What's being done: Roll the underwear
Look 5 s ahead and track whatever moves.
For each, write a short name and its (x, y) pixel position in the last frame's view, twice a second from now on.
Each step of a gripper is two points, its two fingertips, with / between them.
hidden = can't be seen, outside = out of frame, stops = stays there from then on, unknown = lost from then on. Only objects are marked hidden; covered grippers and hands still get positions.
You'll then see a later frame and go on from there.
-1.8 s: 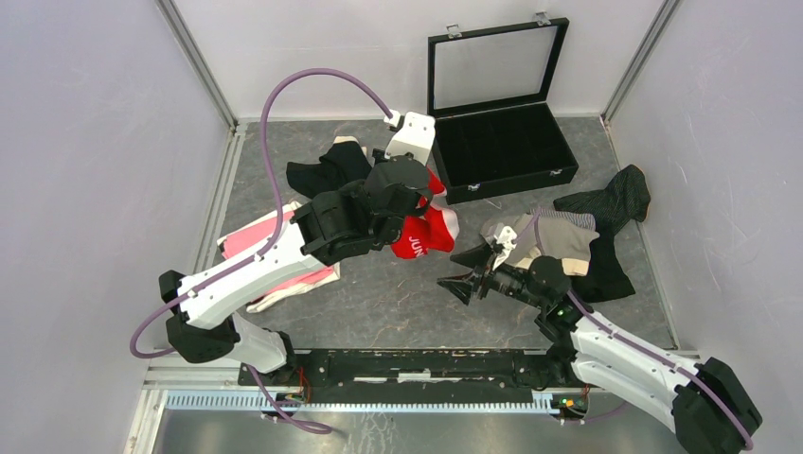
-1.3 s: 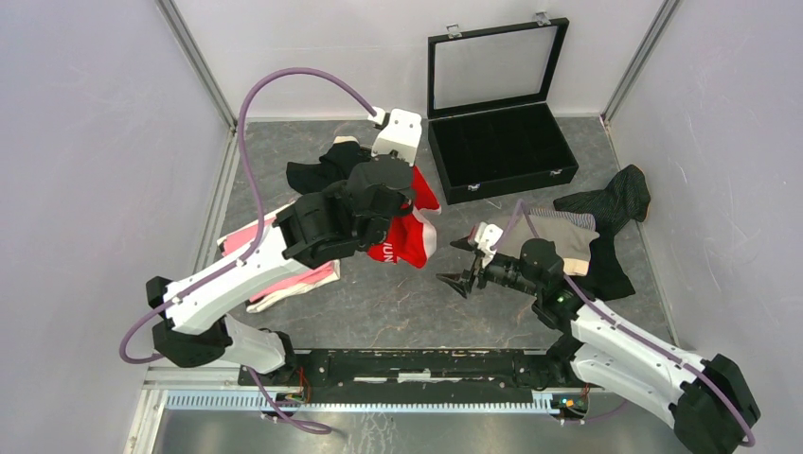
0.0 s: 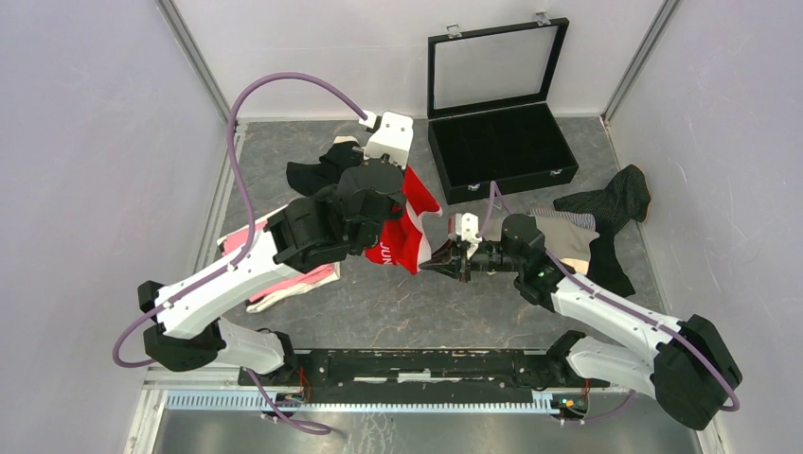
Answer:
red underwear with white trim: (401, 227) (413, 218) (429, 205) (426, 228) (422, 253) (419, 273) (419, 273) (419, 273) (420, 275) (421, 273) (414, 263)
robot's left gripper: (389, 161)/(389, 161) (374, 165)/(374, 165) (364, 169)/(364, 169) (360, 217)/(360, 217) (373, 234)/(375, 234) (369, 223)/(391, 226) (406, 264)/(424, 272) (406, 262)/(425, 275) (411, 265)/(425, 275) (417, 268)/(417, 268) (403, 230)/(403, 230)
robot's right gripper: (419, 265)/(419, 264) (448, 225)/(448, 225) (485, 186)/(485, 186) (480, 247)/(480, 247) (476, 263)/(476, 263) (469, 258)/(469, 258) (466, 258)/(466, 258) (465, 259)/(465, 259) (464, 261)/(464, 261) (465, 261)/(465, 261) (465, 260)/(472, 258)

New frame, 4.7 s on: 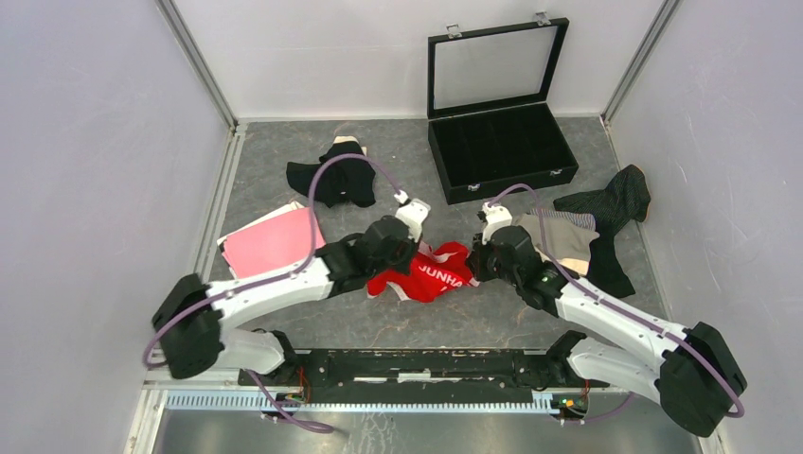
red underwear with white trim: (422, 271) (407, 256) (392, 241) (385, 230) (384, 232) (384, 230) (385, 231) (389, 233) (386, 272) (413, 279) (419, 281)
robot's left gripper: (416, 252)/(416, 252) (394, 215)/(394, 215) (383, 192)/(383, 192) (373, 176)/(373, 176) (370, 175)/(370, 175) (372, 175)/(372, 175) (371, 175)/(371, 175) (350, 183)/(350, 183) (352, 214)/(352, 214) (365, 210)/(386, 212) (354, 211)/(386, 213)
robot's right gripper: (466, 260)/(467, 260) (461, 256)/(478, 252) (450, 261)/(473, 242) (434, 271)/(450, 242) (425, 279)/(434, 247) (421, 278)/(425, 254) (422, 265)/(422, 264) (442, 247)/(442, 247) (438, 284)/(438, 284) (460, 277)/(481, 266) (470, 277)/(495, 273)

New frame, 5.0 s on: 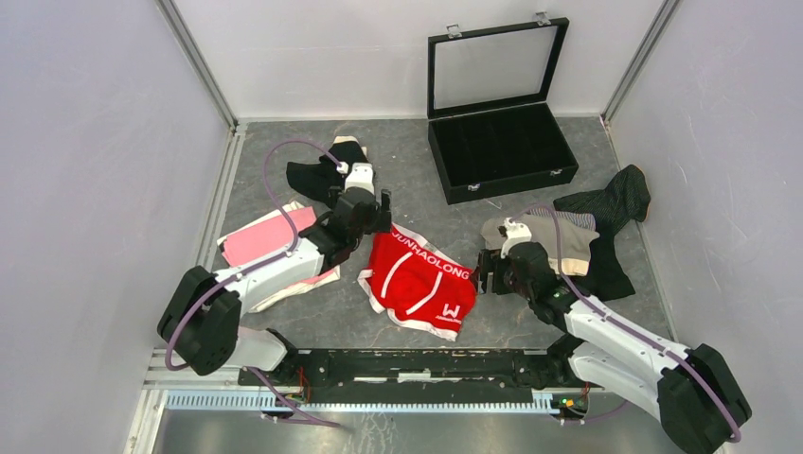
red underwear with white trim: (419, 281) (419, 280) (425, 280) (436, 281) stops
robot's left gripper: (354, 210)/(386, 212) (357, 218)/(383, 219) (365, 238)/(386, 240) (364, 252)/(387, 251) (363, 278)/(378, 277) (374, 288)/(388, 289) (375, 282)/(388, 283) (378, 278)/(378, 278) (353, 275)/(353, 275) (334, 286)/(355, 280) (368, 282)/(380, 281)
robot's right gripper: (470, 276)/(495, 272) (468, 281)/(484, 281) (478, 280)/(480, 280) (497, 272)/(497, 272) (498, 275)/(498, 275) stops

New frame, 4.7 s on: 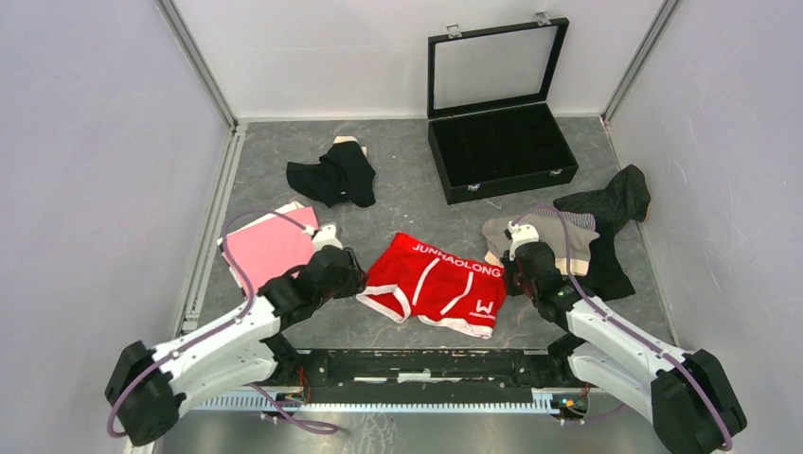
robot's left gripper: (354, 279)/(366, 277) (370, 280)/(383, 279) (369, 279)/(383, 279) (372, 278)/(372, 278) (365, 265)/(365, 265) (350, 279)/(350, 279) (341, 280)/(365, 276) (372, 239)/(400, 243) (385, 239)/(405, 246) (386, 249)/(401, 256) (389, 251)/(395, 254)
robot's right gripper: (504, 275)/(504, 275) (502, 277)/(502, 277) (502, 277)/(502, 277) (502, 277)/(502, 277) (504, 276)/(504, 276) (505, 261)/(505, 261) (493, 269)/(510, 263) (493, 279)/(514, 274) stops

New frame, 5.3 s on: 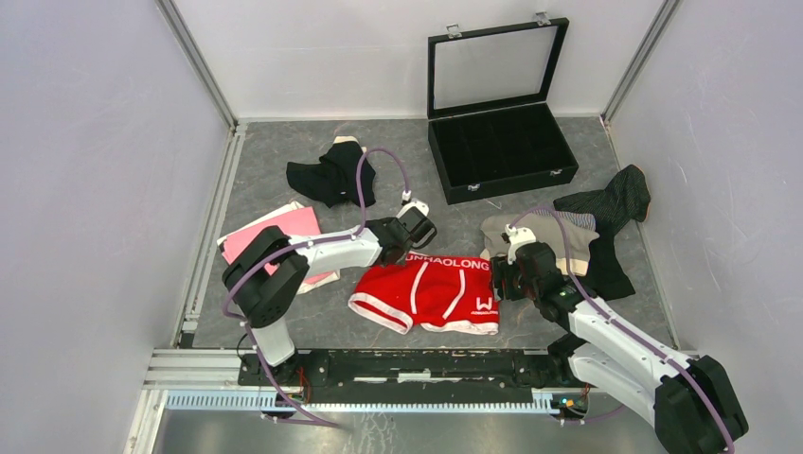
red underwear with white trim: (427, 292) (422, 288) (419, 282) (418, 278) (418, 274) (423, 275) (427, 276) (430, 278) (428, 276) (430, 280) (428, 286)
robot's left gripper: (390, 251)/(390, 251) (386, 241)/(386, 241) (383, 235)/(383, 235) (384, 232)/(384, 232) (394, 227)/(394, 227) (413, 206)/(413, 206) (421, 224)/(421, 224) (423, 234)/(423, 234) (417, 228)/(418, 230) (408, 215)/(418, 247) (412, 221)/(420, 255)
robot's right gripper: (490, 285)/(511, 279) (484, 279)/(508, 275) (476, 265)/(494, 262) (476, 270)/(488, 269) (476, 266)/(479, 266) (476, 251)/(494, 237) (443, 249)/(454, 212) (421, 249)/(427, 214) (418, 238)/(418, 238) (419, 248)/(419, 248) (417, 254)/(417, 254)

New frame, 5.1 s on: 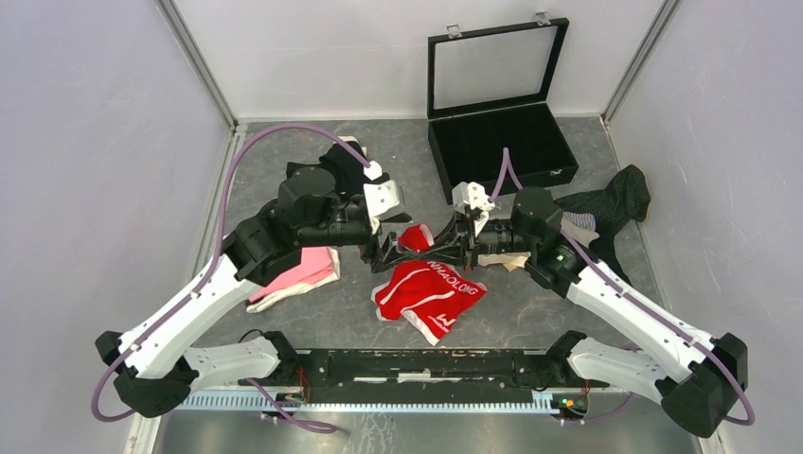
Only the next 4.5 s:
red underwear with white trim: (428, 287) (429, 291) (430, 290) (425, 284) (419, 276) (412, 271) (404, 268) (396, 265) (391, 262) (389, 255)
robot's left gripper: (413, 221)/(421, 255) (416, 226)/(420, 249) (421, 243)/(421, 243) (419, 242)/(419, 242) (417, 233)/(417, 233) (396, 221)/(396, 221) (391, 223)/(391, 223) (390, 220)/(390, 220) (385, 211)/(385, 211) (382, 205)/(382, 205)
robot's right gripper: (417, 255)/(417, 255) (417, 262)/(417, 262) (417, 260)/(417, 260) (422, 265)/(423, 235) (428, 265)/(429, 236) (437, 275)/(439, 243) (434, 284)/(433, 253) (436, 296)/(435, 271) (439, 301)/(440, 288) (442, 294)/(442, 294)

